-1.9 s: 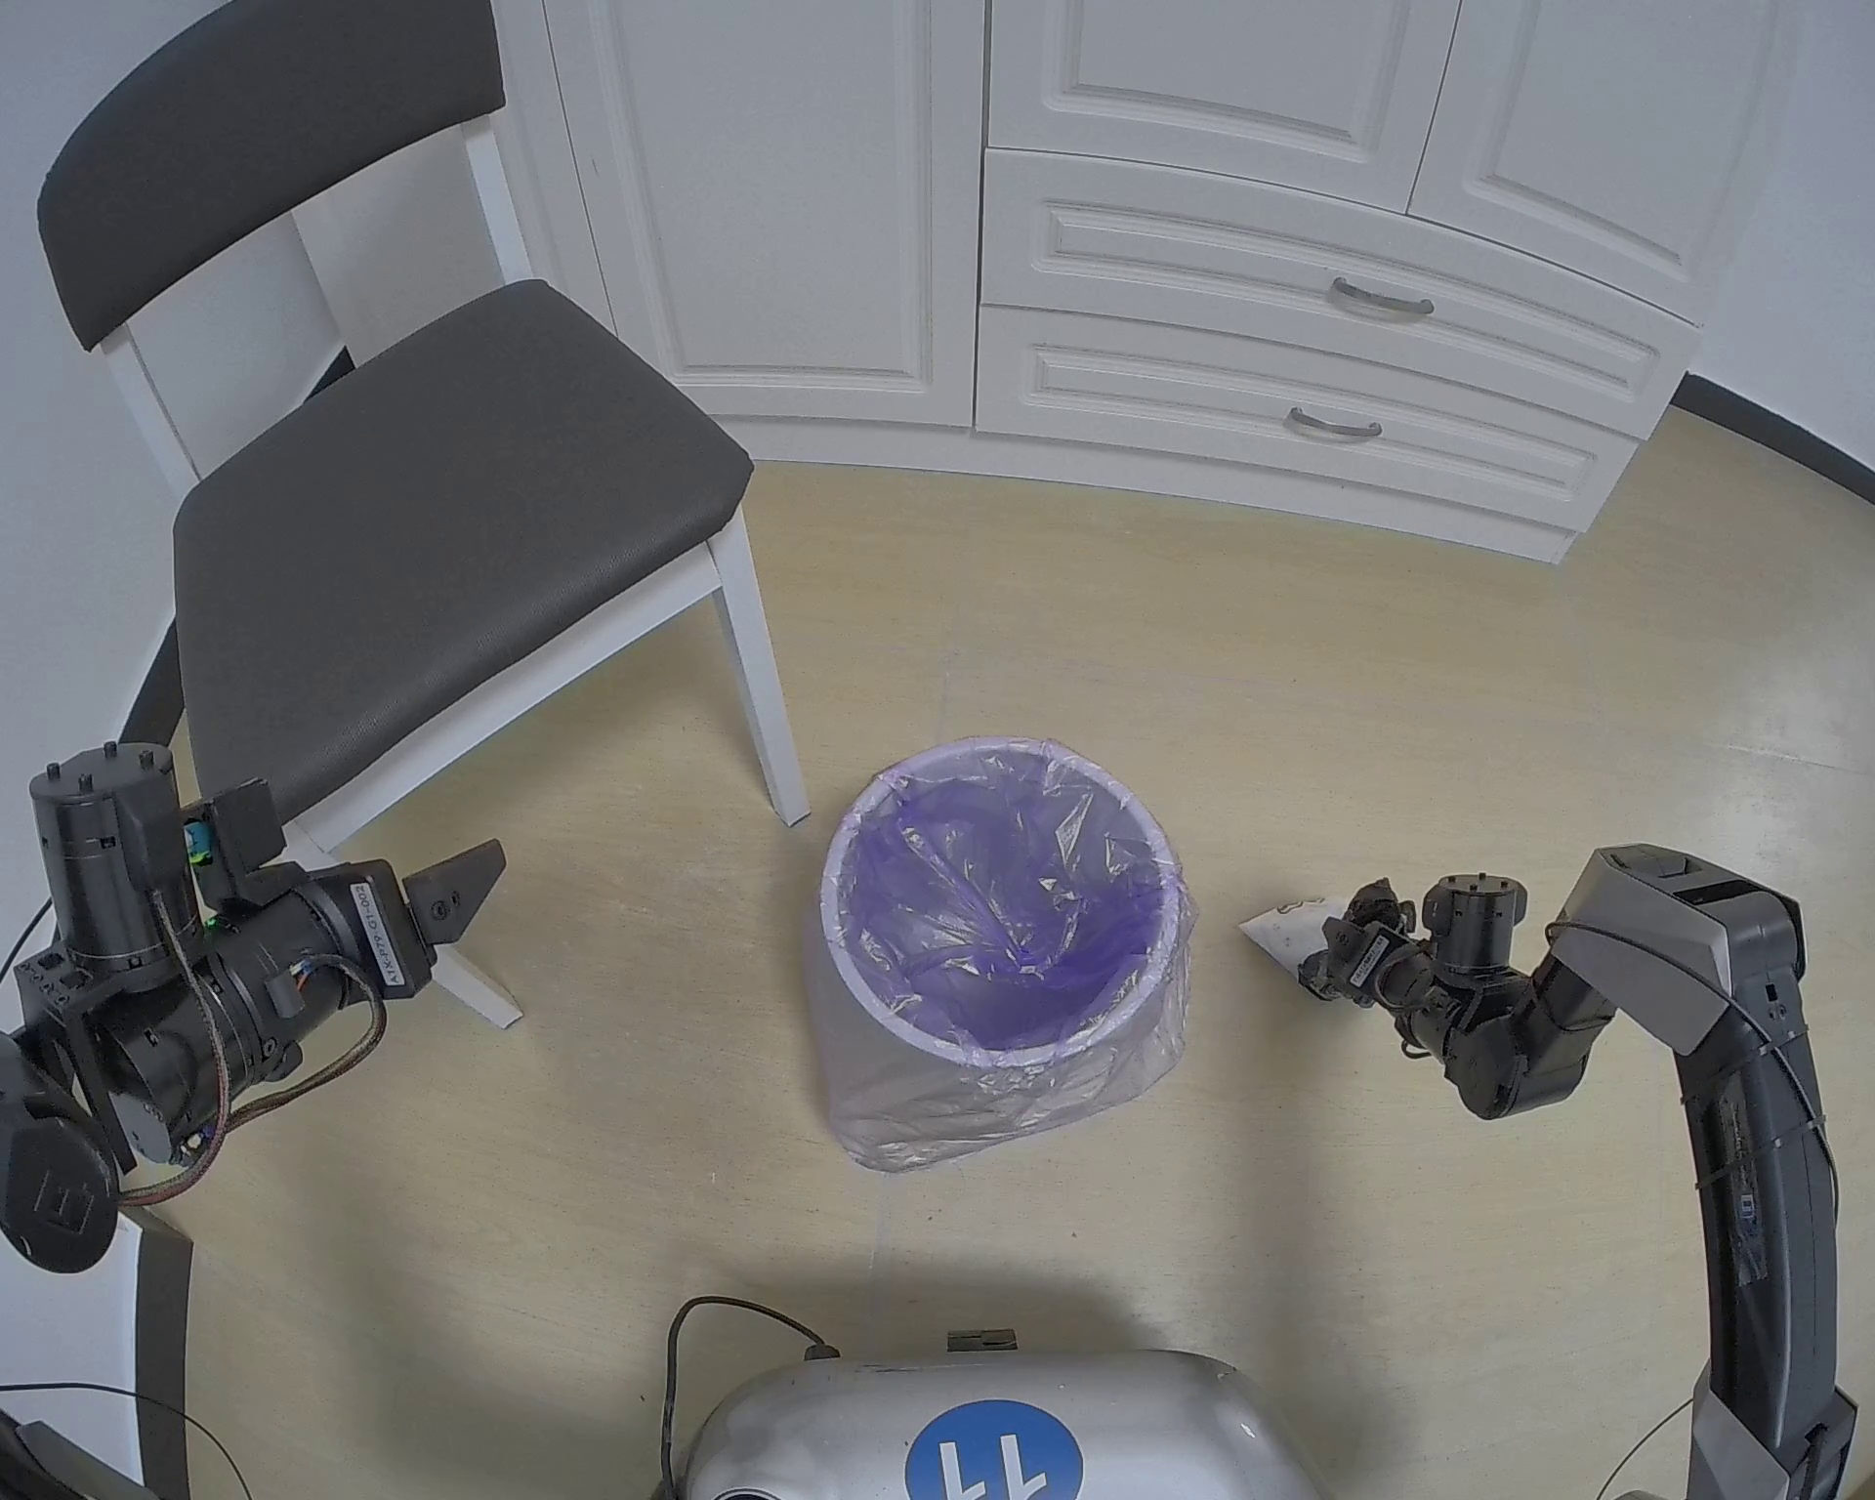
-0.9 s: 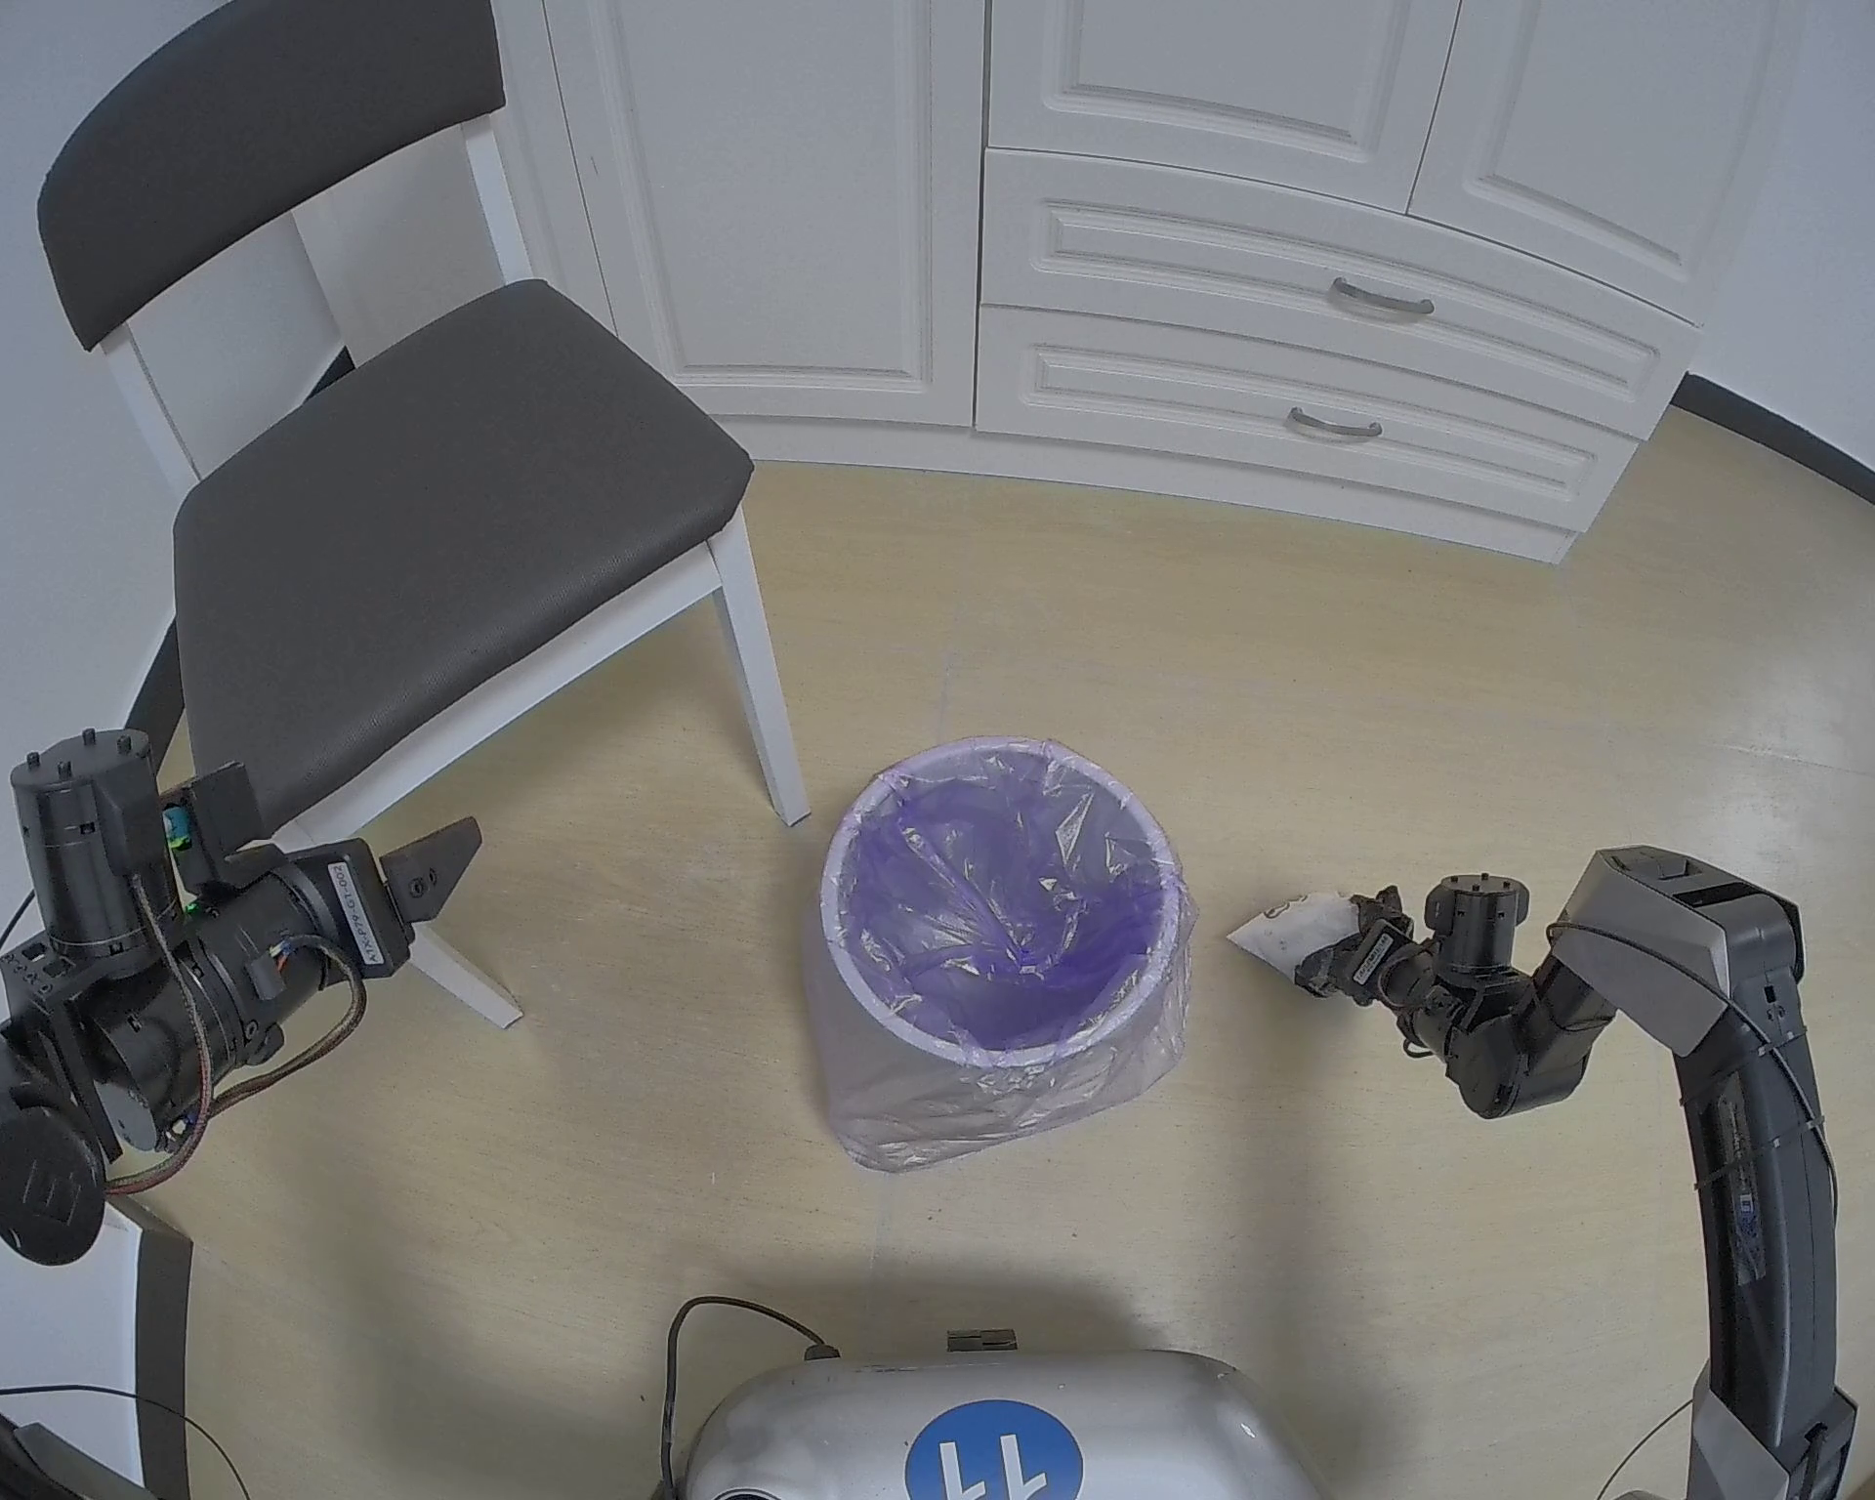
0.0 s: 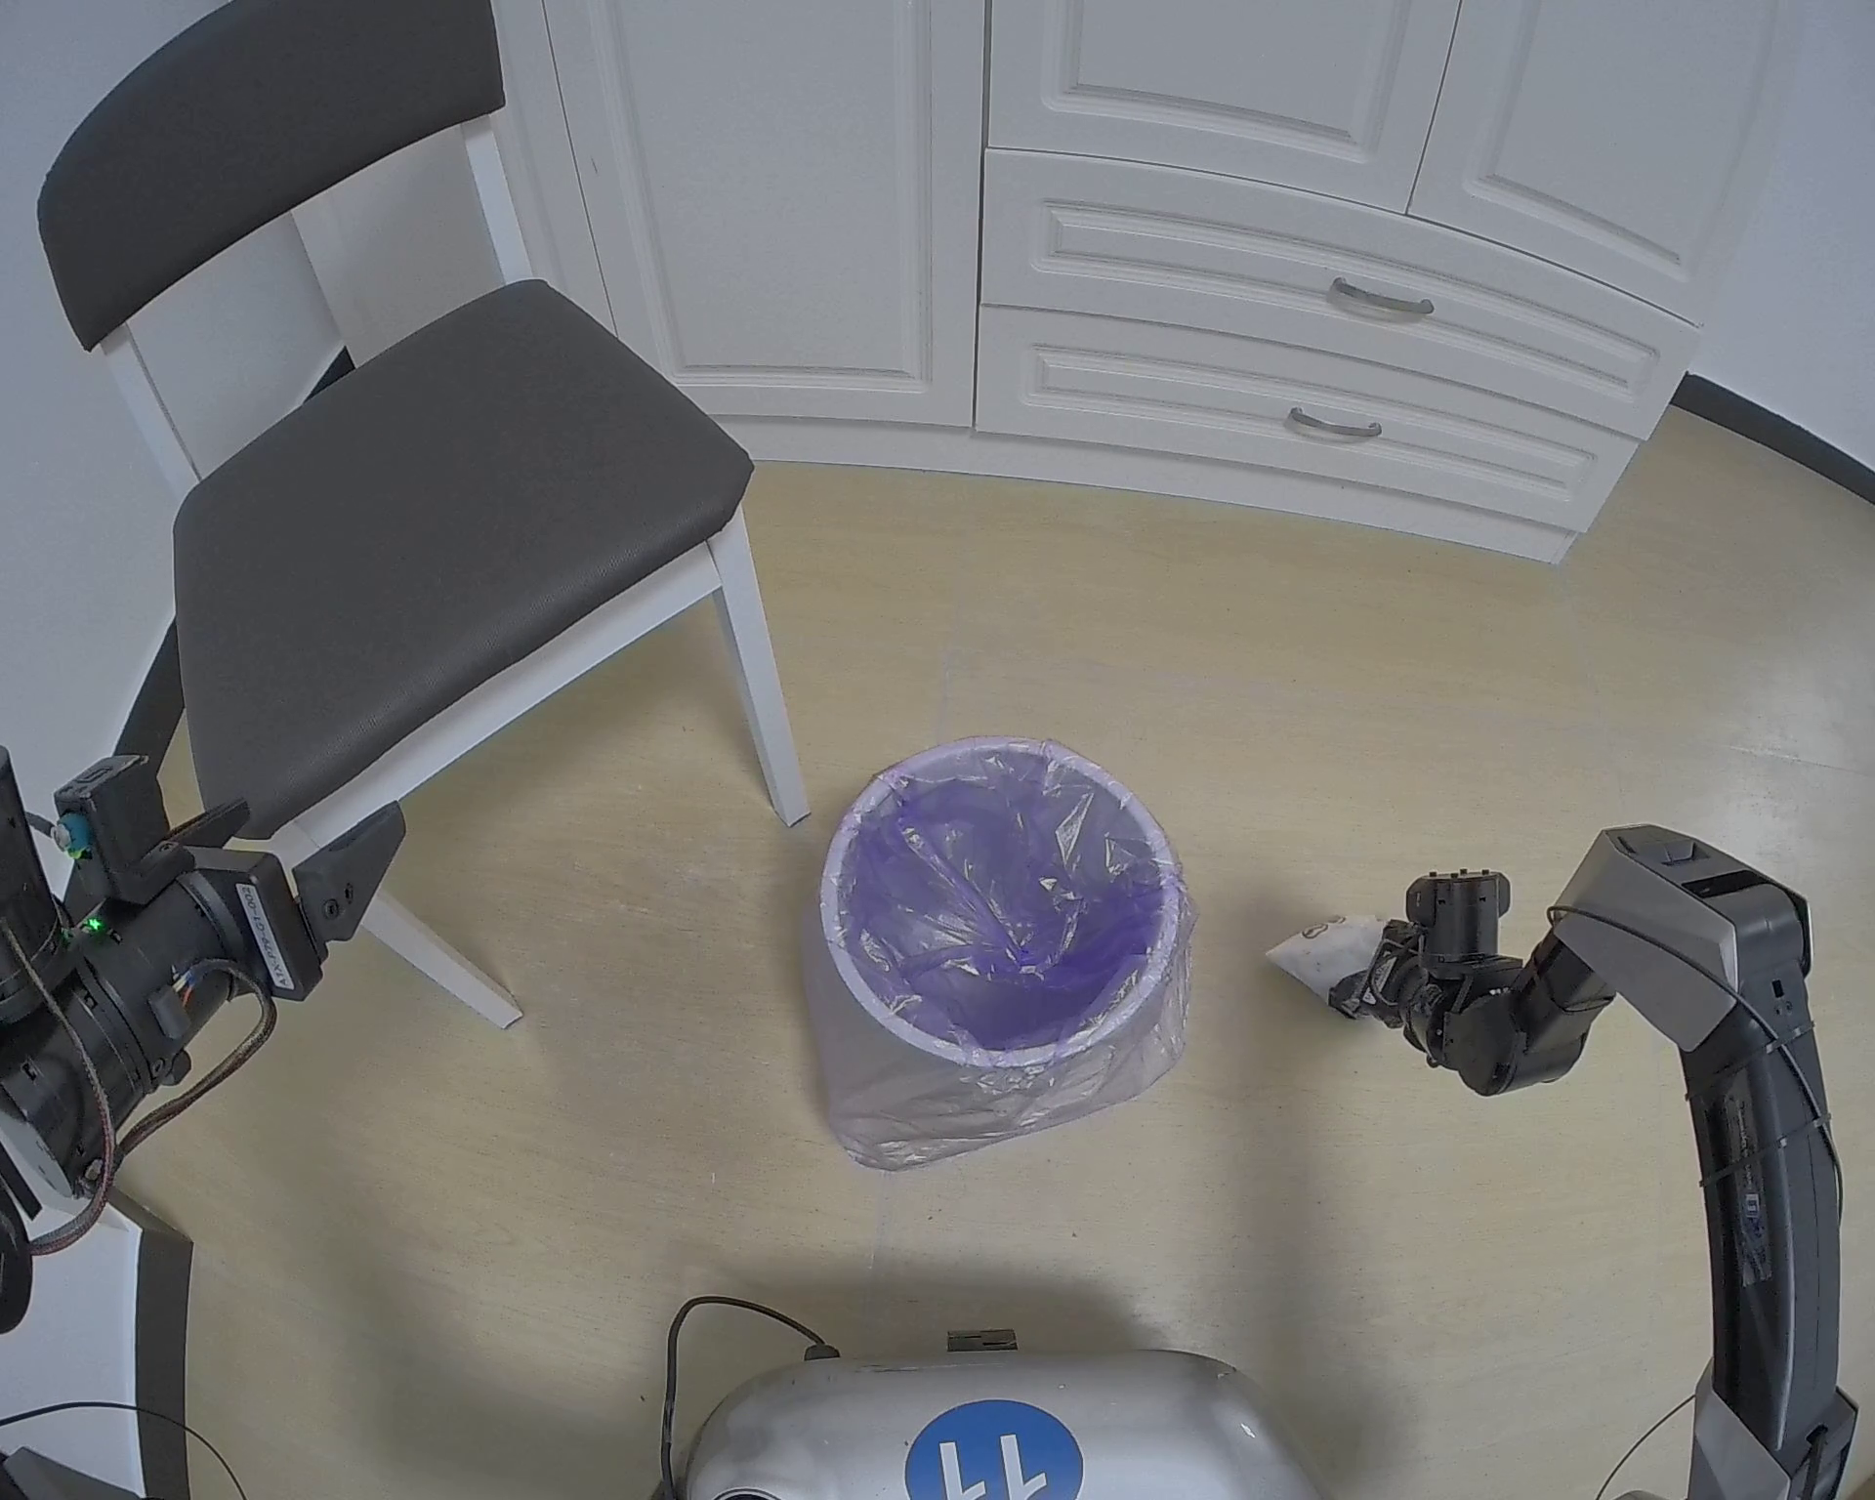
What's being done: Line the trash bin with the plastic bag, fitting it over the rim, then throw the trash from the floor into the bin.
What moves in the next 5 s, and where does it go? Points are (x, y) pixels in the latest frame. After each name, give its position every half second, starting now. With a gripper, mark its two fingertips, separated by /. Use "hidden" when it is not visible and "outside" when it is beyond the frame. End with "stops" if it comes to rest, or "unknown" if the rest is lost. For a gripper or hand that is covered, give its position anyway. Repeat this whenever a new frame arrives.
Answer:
crumpled black and white plastic trash: (1356, 964) (1392, 947) (1427, 931) (1462, 914) (1444, 866) (1427, 817) (1311, 785) (1195, 753) (1138, 845) (1046, 881) (985, 835)
robot's left gripper: (243, 810)/(390, 812) (206, 786)/(354, 793) (185, 780)/(333, 791) (184, 782)/(331, 793) (184, 783)/(331, 794) (180, 782)/(327, 792) (160, 763)/(305, 770) (149, 749)/(292, 752) (147, 739)/(289, 740) (166, 746)/(306, 750) (168, 743)/(308, 746)
robot's right gripper: (1407, 977)/(1413, 979) (1431, 978)/(1438, 979) (1470, 958)/(1478, 958) (1517, 919)/(1526, 917) (1575, 878)/(1584, 873) (1511, 834)/(1521, 827) (1451, 804)/(1462, 795) (1292, 742)/(1303, 732) (1238, 771)/(1248, 759) (1075, 842)/(1084, 831) (1025, 788)/(1033, 779)

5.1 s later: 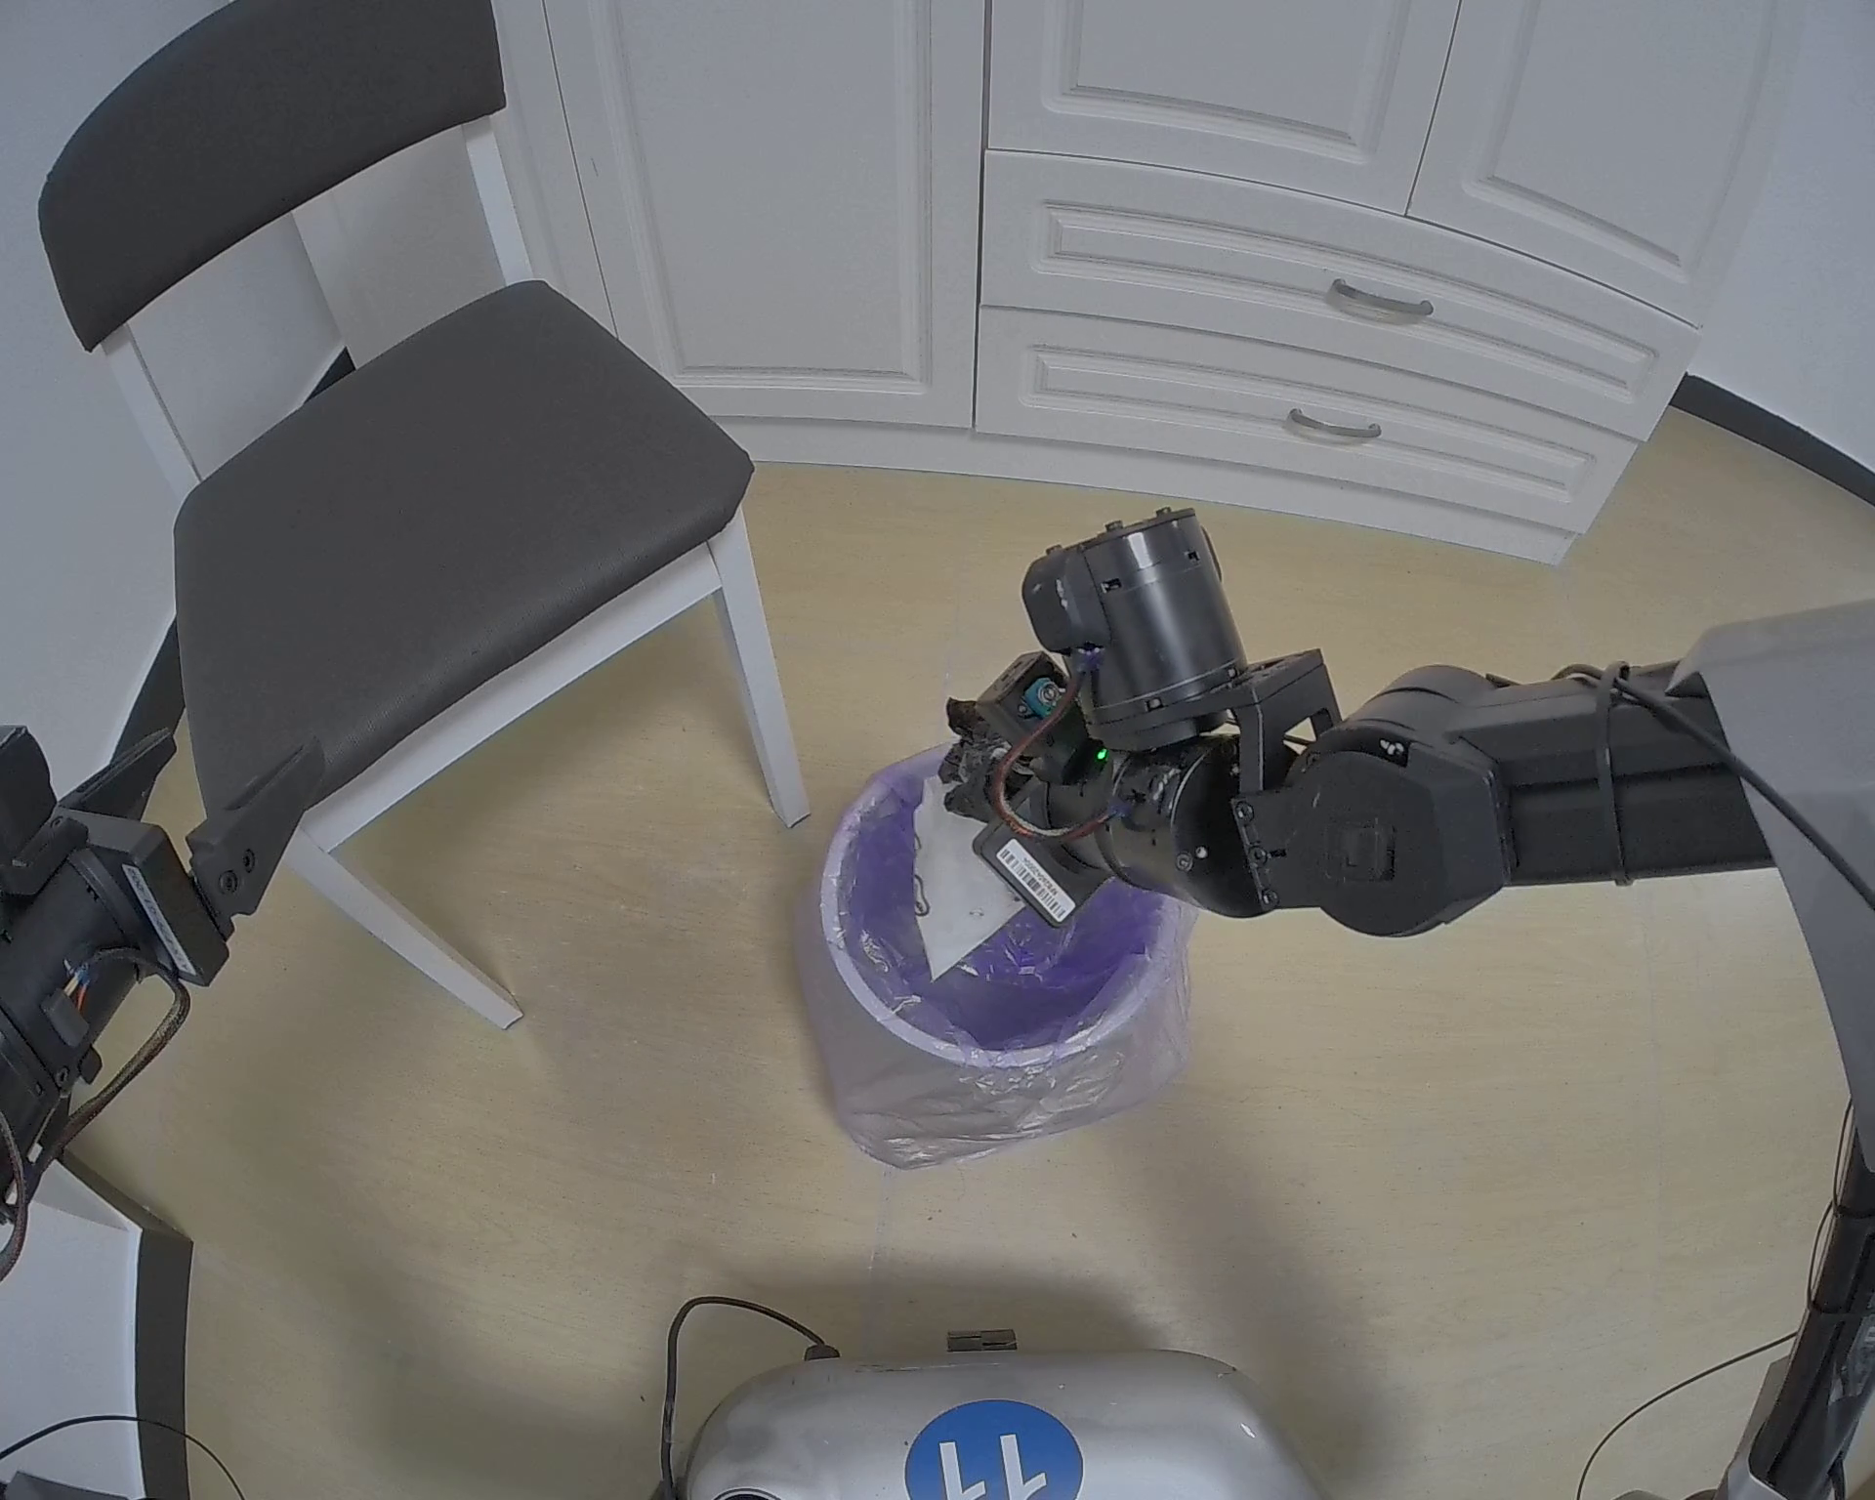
crumpled black and white plastic trash: (990, 826) (1020, 858) (1014, 895) (1015, 881) (1008, 873) (988, 940) (1002, 924) (1000, 914) (994, 920) (983, 925) (974, 905)
robot's left gripper: (167, 743)/(308, 745) (166, 742)/(307, 745) (166, 743)/(307, 745) (170, 745)/(311, 748) (168, 745)/(308, 748) (166, 745)/(306, 747) (169, 750)/(309, 752) (196, 778)/(339, 785) (217, 796)/(361, 806) stops
robot's right gripper: (1035, 789)/(1043, 781) (1066, 818)/(1073, 810) (1035, 870)/(1042, 862) (1034, 862)/(1040, 855) (1033, 844)/(1040, 837) (998, 928)/(1004, 921) (1038, 902)/(1046, 896) (1041, 904)/(1050, 901) (1033, 887)/(1042, 885) (1025, 917)/(1033, 914) (1020, 859)/(1029, 855)

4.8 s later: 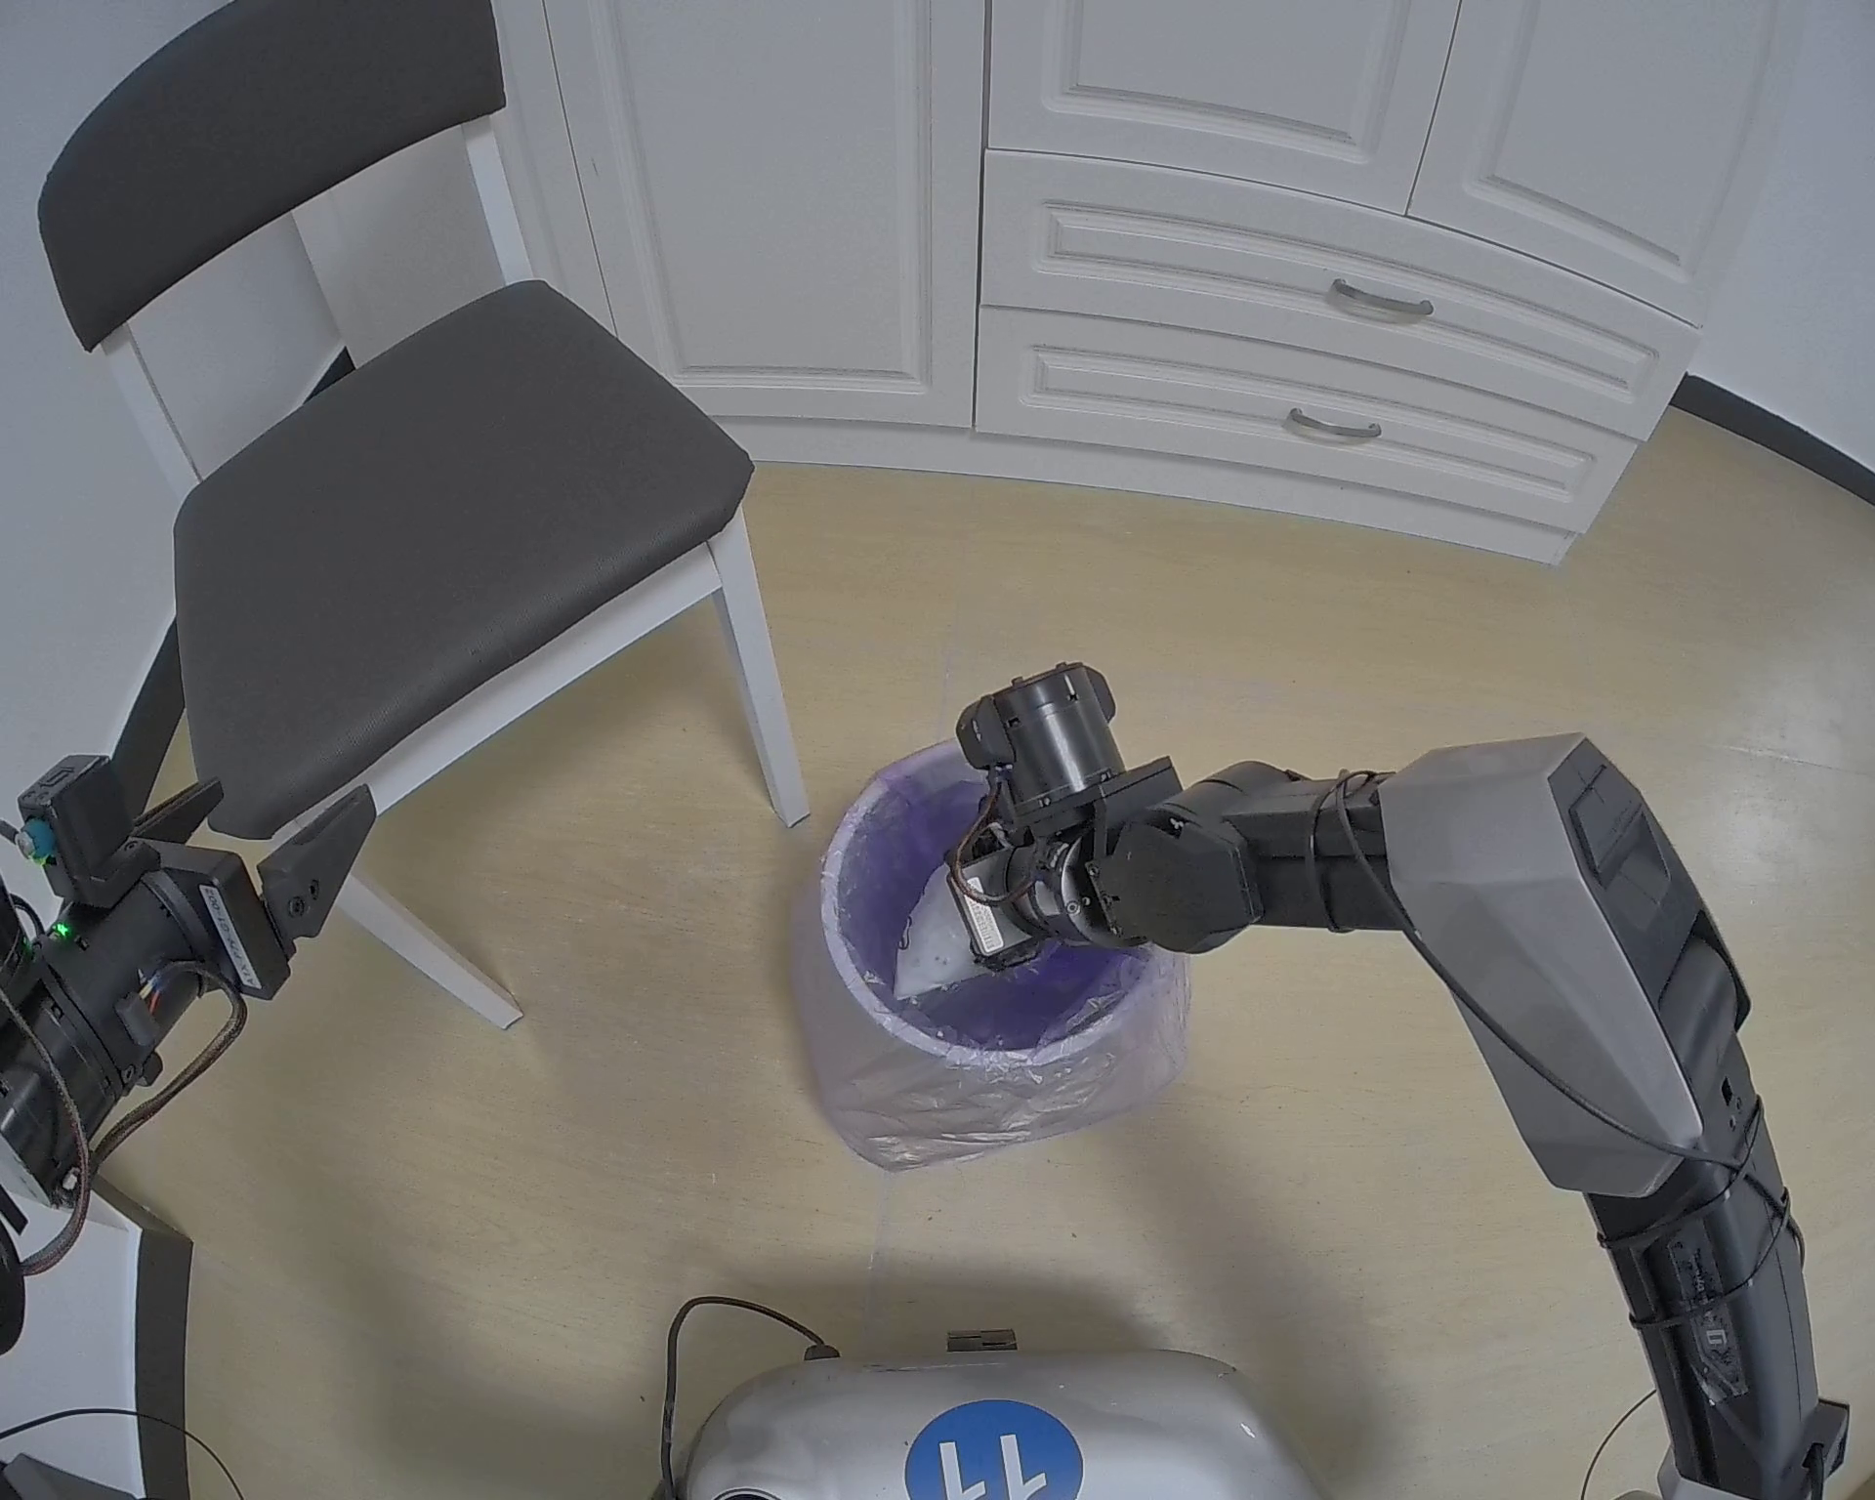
robot's left gripper: (215, 789)/(359, 795) (212, 788)/(356, 795) (196, 771)/(337, 772) (195, 771)/(337, 771) (193, 768)/(335, 768) (191, 768)/(333, 768) (190, 769)/(331, 769) (194, 774)/(336, 776) (190, 771)/(332, 772) (205, 795)/(349, 806) (225, 904)/(373, 938)
robot's right gripper: (1018, 878)/(1027, 874) (1002, 871)/(1010, 865) (1015, 922)/(1022, 916) (965, 945)/(1049, 886) (962, 902)/(1085, 821) (929, 873)/(1067, 805) (814, 892)/(966, 867) (849, 878)/(987, 865) (867, 880)/(1005, 864) (970, 905)/(1124, 877) (1290, 932)/(1454, 887)

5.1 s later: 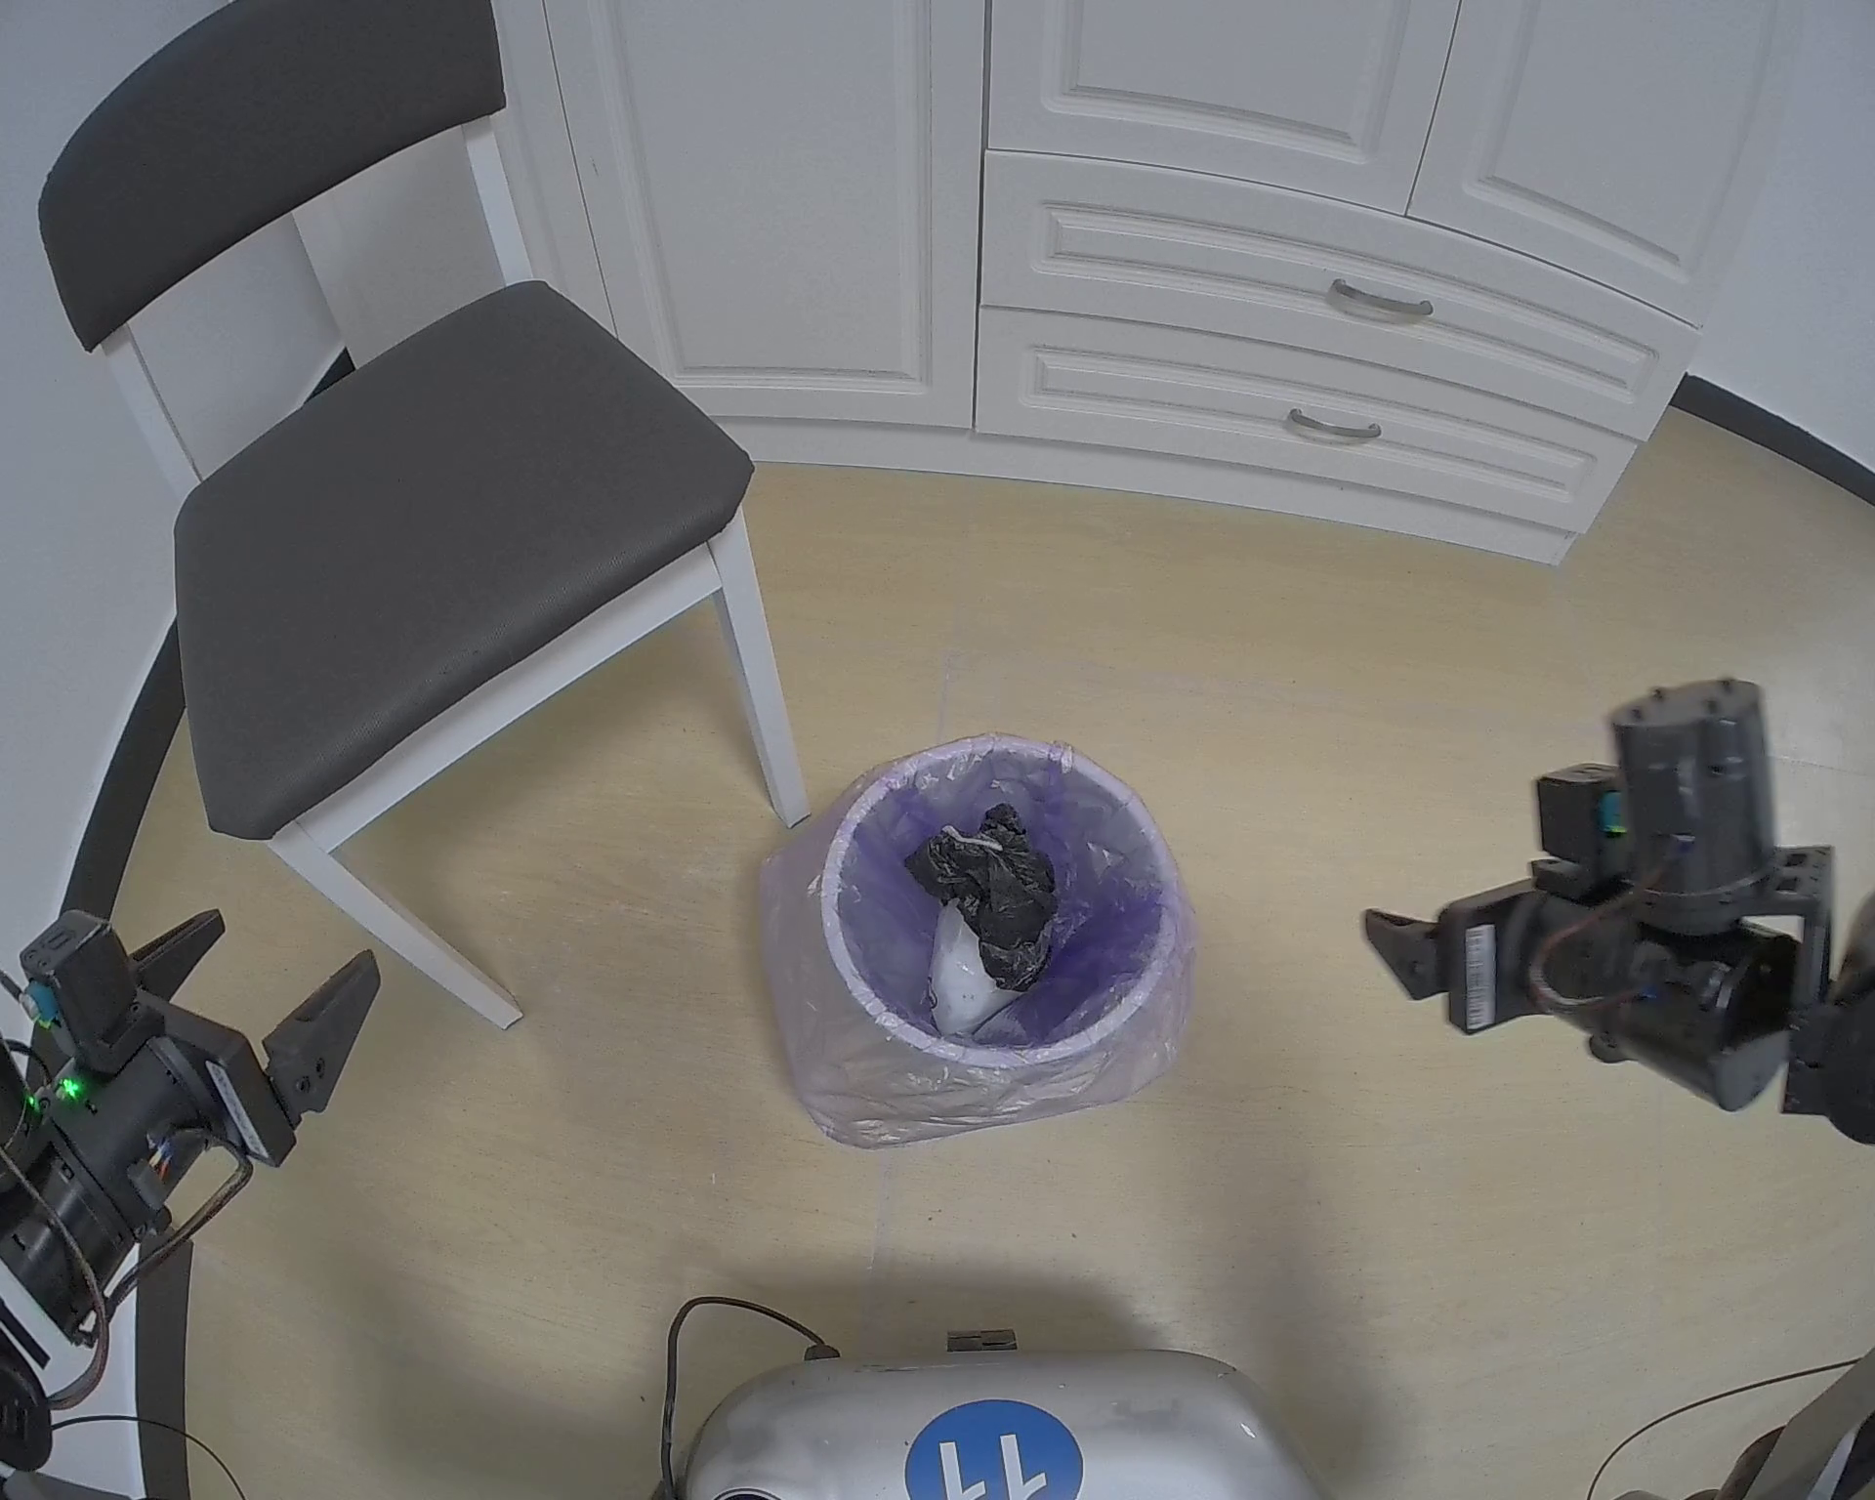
robot's left gripper: (218, 922)/(365, 960) (115, 880)/(254, 914) outside/(71, 929) outside outside outside/(83, 1228) (46, 1238)/(176, 1292) (83, 1257)/(218, 1327) stops
robot's right gripper: (1375, 921)/(1533, 875) (1770, 855)/outside outside outside outside outside outside (1816, 1204)/outside (1783, 1237)/outside (1755, 1267)/(1854, 1196) (1746, 1276)/(1847, 1209)

